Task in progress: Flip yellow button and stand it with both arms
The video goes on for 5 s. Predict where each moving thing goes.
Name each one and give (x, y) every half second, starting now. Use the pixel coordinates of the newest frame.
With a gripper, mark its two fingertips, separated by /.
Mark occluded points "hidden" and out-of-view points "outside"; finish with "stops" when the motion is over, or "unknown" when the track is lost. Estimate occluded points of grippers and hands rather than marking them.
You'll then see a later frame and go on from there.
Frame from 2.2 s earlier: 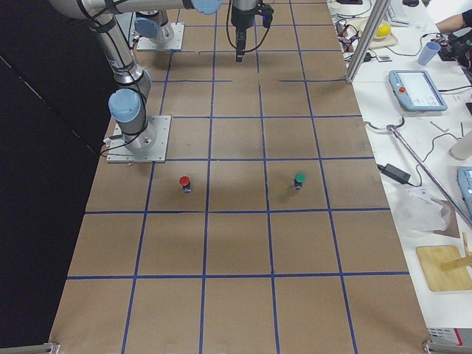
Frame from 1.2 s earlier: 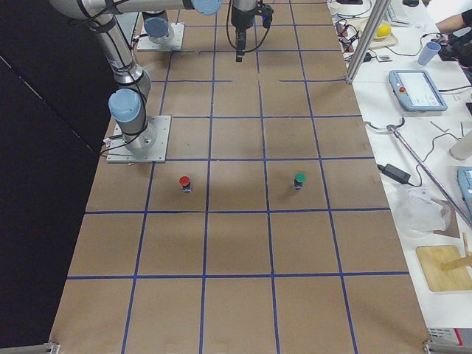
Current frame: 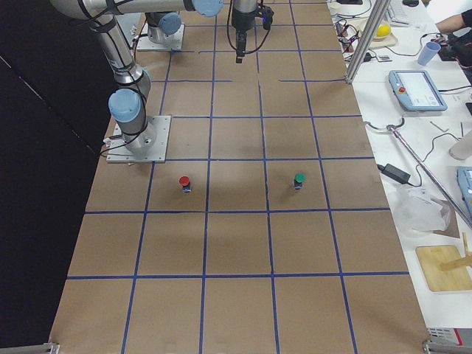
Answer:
yellow push button: hidden hidden (242, 18) hidden hidden hidden (255, 32) hidden hidden (249, 34) hidden
left gripper: (239, 63)/(239, 58) (233, 59)/(233, 54) (227, 55)/(228, 50) (232, 61)/(233, 56) (232, 63)/(233, 58) (232, 66)/(233, 60) (234, 63)/(236, 57) (239, 54)/(243, 49) (241, 47)/(248, 43) (243, 40)/(253, 37) (242, 40)/(253, 36)
right gripper: outside outside (239, 17)/(245, 17) (242, 21)/(248, 21) (246, 25)/(252, 25) (250, 29)/(256, 29) (251, 31)/(258, 31) (251, 32)/(258, 32) (249, 32)/(256, 32) stops

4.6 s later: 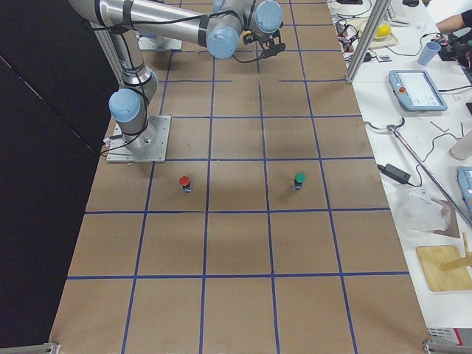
yellow push button: (249, 34) hidden hidden hidden hidden hidden hidden hidden hidden (261, 94) (258, 119)
left gripper: (243, 40)/(254, 37) (242, 40)/(253, 36) (243, 38)/(253, 35) (244, 35)/(253, 33) (246, 34)/(254, 32) (247, 33)/(255, 32) (248, 32)/(255, 32) (252, 42)/(259, 42) (255, 58)/(263, 58) (255, 92)/(264, 92) (252, 120)/(261, 120)
right gripper: (246, 32)/(253, 32) (247, 31)/(253, 31) (247, 31)/(254, 31) (248, 31)/(254, 31) (249, 26)/(259, 26) (251, 18)/(267, 18) (252, 11)/(274, 11) (263, 10)/(285, 9) (273, 8)/(294, 6) (282, 5)/(298, 2) outside

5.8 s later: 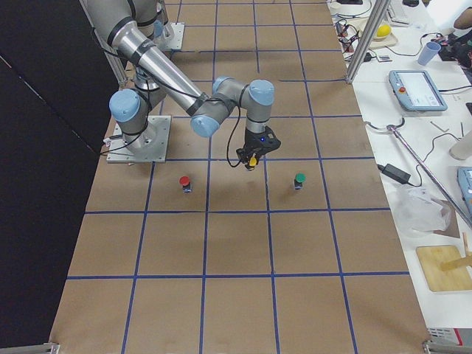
yellow push button: (251, 164) (251, 169) (251, 174) (250, 177) (247, 179) (243, 180) stops
left gripper: (247, 163)/(256, 164) (247, 168)/(256, 169) (246, 173)/(256, 174) (245, 176)/(254, 177) (242, 177)/(251, 178) (239, 178)/(249, 179) (236, 178)/(250, 178) (233, 179)/(252, 177) (237, 161)/(252, 158) (243, 138)/(252, 135) (247, 111)/(251, 106)

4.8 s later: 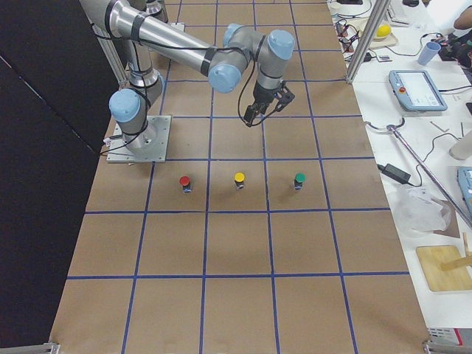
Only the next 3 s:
left gripper: (247, 124)/(252, 119) (247, 86)/(248, 81) (243, 77)/(244, 72) (239, 71)/(239, 66) (236, 68)/(236, 63) stops

